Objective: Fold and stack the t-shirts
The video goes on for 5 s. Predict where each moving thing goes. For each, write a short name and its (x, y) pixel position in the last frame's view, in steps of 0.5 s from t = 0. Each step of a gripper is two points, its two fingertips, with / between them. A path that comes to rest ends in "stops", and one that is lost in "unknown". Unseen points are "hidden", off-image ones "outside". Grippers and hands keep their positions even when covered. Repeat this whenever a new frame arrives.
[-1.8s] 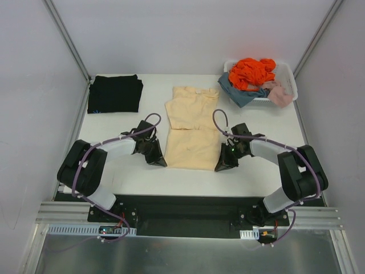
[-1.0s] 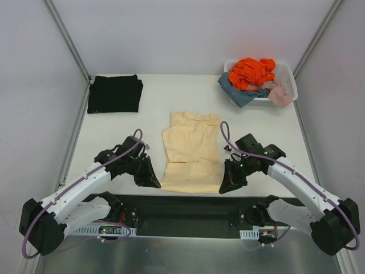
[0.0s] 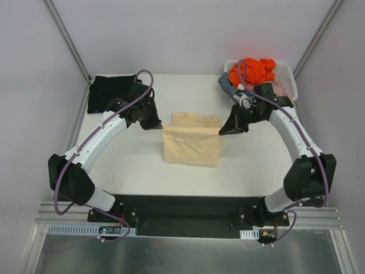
pale yellow t-shirt: (193, 140) (191, 133) (193, 127) (195, 127) (195, 128) (189, 137) (180, 150) stops
robot's left gripper: (161, 126)/(161, 126) (164, 107)/(164, 107) (173, 100)/(175, 99) (169, 104)/(184, 98) (178, 122)/(191, 116) (171, 145)/(184, 137) (163, 147)/(179, 142) (156, 135)/(172, 127) (157, 134)/(173, 126) (146, 152)/(162, 142) (150, 160)/(165, 151)
robot's right gripper: (220, 133)/(220, 133) (219, 120)/(219, 120) (224, 117)/(224, 117) (214, 118)/(229, 123) (192, 129)/(204, 135) (195, 145)/(208, 151) (196, 151)/(209, 154) (182, 121)/(194, 125) (181, 122)/(193, 127) (194, 127)/(207, 129) (199, 140)/(213, 142)

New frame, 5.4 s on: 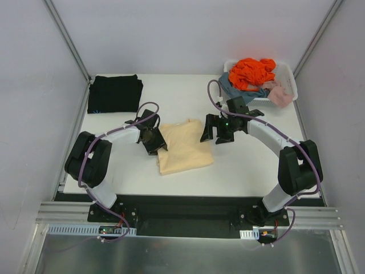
pale yellow t-shirt: (184, 147) (185, 144) (164, 127) (144, 107) (130, 88) (126, 85) (121, 85) (116, 87) (113, 87) stops
robot's left gripper: (160, 154)/(167, 150) (165, 147)/(166, 147) (146, 121)/(147, 121) (127, 91)/(128, 91) (118, 70)/(119, 70) (111, 66)/(112, 67) (106, 73)/(107, 73) (96, 83)/(102, 82) (84, 83)/(103, 81) (100, 75)/(121, 71) (119, 122)/(138, 114)
robot's right gripper: (201, 141)/(216, 143) (204, 141)/(219, 143) (217, 134)/(234, 134) (223, 132)/(242, 132) (226, 132)/(245, 132) (225, 132)/(244, 132) (226, 133)/(245, 133) (225, 129)/(244, 129) (224, 127)/(243, 127) (224, 127)/(243, 127) (225, 139)/(243, 140)

